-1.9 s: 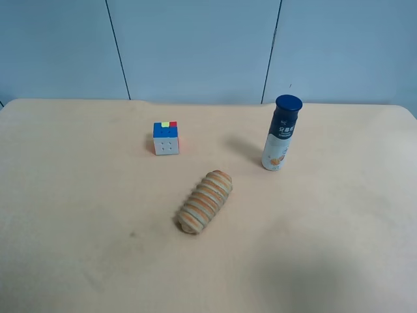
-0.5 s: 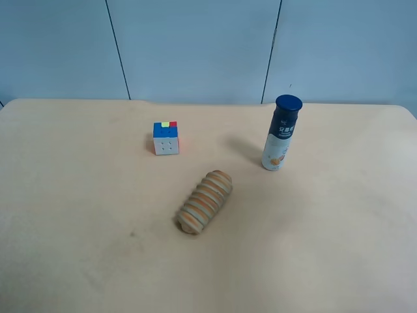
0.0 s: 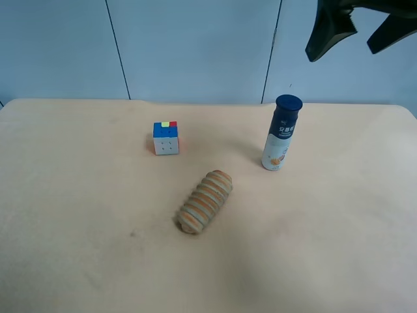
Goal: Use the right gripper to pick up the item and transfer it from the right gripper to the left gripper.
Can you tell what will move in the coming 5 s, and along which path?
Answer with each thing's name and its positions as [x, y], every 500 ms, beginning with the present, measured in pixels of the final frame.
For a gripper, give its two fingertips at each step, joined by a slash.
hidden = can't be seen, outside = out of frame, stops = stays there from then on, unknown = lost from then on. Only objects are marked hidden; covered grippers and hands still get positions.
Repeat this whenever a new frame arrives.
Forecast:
blue and white yogurt bottle: [281, 134] [281, 134] [281, 134] [281, 134] [281, 133] [282, 129] [266, 125] [230, 122] [195, 118] [167, 125] [135, 120]
right gripper: [311, 59]/[371, 51] [276, 85]/[328, 78] [273, 101]/[320, 94] [269, 116]/[312, 110] [268, 127]/[306, 122] [273, 122]/[303, 118] [260, 117]/[286, 113] [225, 112]/[253, 107] [190, 107]/[221, 101] [163, 113]/[196, 107] [134, 104]/[169, 103]

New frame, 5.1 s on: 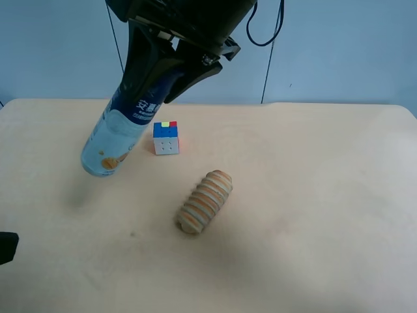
blue and white yogurt bottle: [130, 119] [115, 117] [113, 119] [112, 118] [112, 117] [114, 115] [115, 113] stops
left gripper: [0, 300]/[17, 243] [68, 204]/[37, 154] [99, 170]/[69, 121] [130, 168]/[98, 120] [128, 166]/[99, 122] [124, 163]/[103, 127] [121, 161]/[106, 130] stops
right gripper: [129, 102]/[165, 102] [115, 97]/[153, 101] [113, 99]/[152, 102] [112, 98]/[151, 102] [108, 96]/[152, 102] [93, 88]/[158, 98] [105, 78]/[184, 91] [198, 64]/[276, 70] [292, 49]/[367, 48] outside outside

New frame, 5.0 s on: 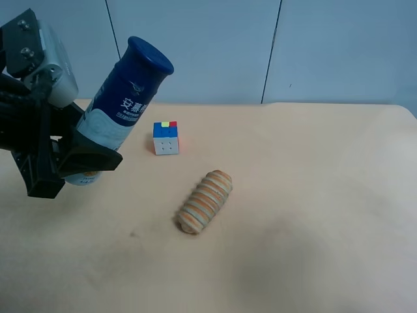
blue and white yogurt bottle: [115, 112] [115, 112] [115, 112] [115, 112] [112, 98] [103, 97] [71, 110] [33, 124] [45, 149] [58, 159] [68, 171]
left gripper: [121, 161]/[106, 130] [121, 161]/[106, 130] [121, 161]/[106, 130] [121, 161]/[106, 130] [120, 146]/[98, 123] [110, 136]/[84, 121] [82, 139]/[55, 128] [46, 146]/[17, 138] [58, 168]/[30, 161] [70, 177]/[40, 170] [83, 174]/[40, 177]

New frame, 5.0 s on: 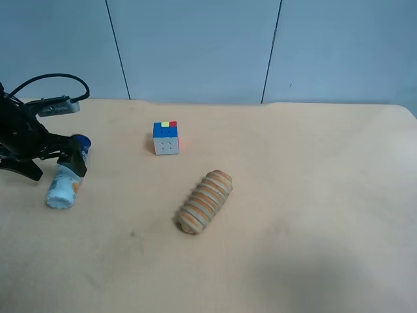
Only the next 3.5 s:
left gripper: [84, 174]/[40, 178] [83, 162]/[38, 165] [45, 98]/[3, 103] outside outside outside outside outside

